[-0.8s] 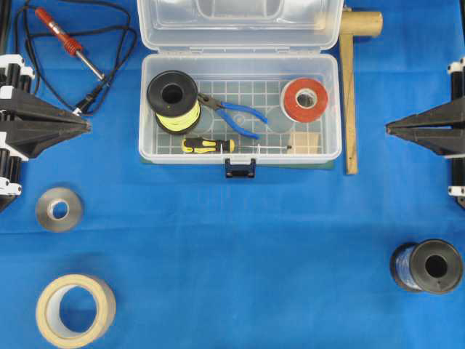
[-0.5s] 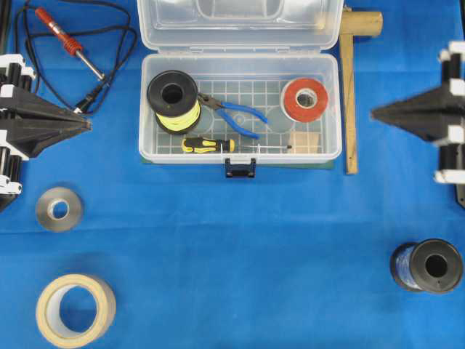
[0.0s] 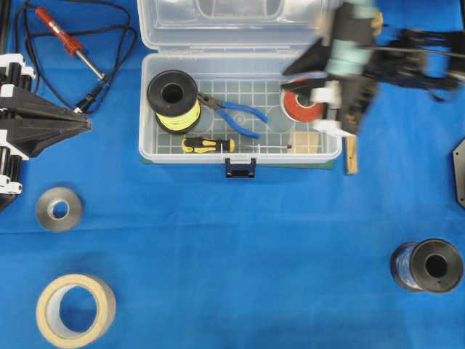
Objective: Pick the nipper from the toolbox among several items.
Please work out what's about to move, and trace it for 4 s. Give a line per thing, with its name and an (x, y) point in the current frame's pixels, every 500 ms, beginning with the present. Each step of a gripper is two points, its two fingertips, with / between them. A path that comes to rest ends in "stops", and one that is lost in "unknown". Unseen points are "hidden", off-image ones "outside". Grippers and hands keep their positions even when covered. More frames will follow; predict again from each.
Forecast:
blue-handled nipper pliers: (234, 115) (234, 115) (233, 103) (233, 92) (233, 97) (236, 177) (240, 228) (243, 228) (245, 228)
robot's right gripper: (278, 92)/(284, 68) (241, 113)/(248, 82) (241, 119)/(244, 102) (238, 103)/(240, 93) (250, 99)/(253, 87) (247, 205)/(248, 192) (250, 227)/(251, 215) (258, 229)/(262, 184) (325, 182)/(326, 128)

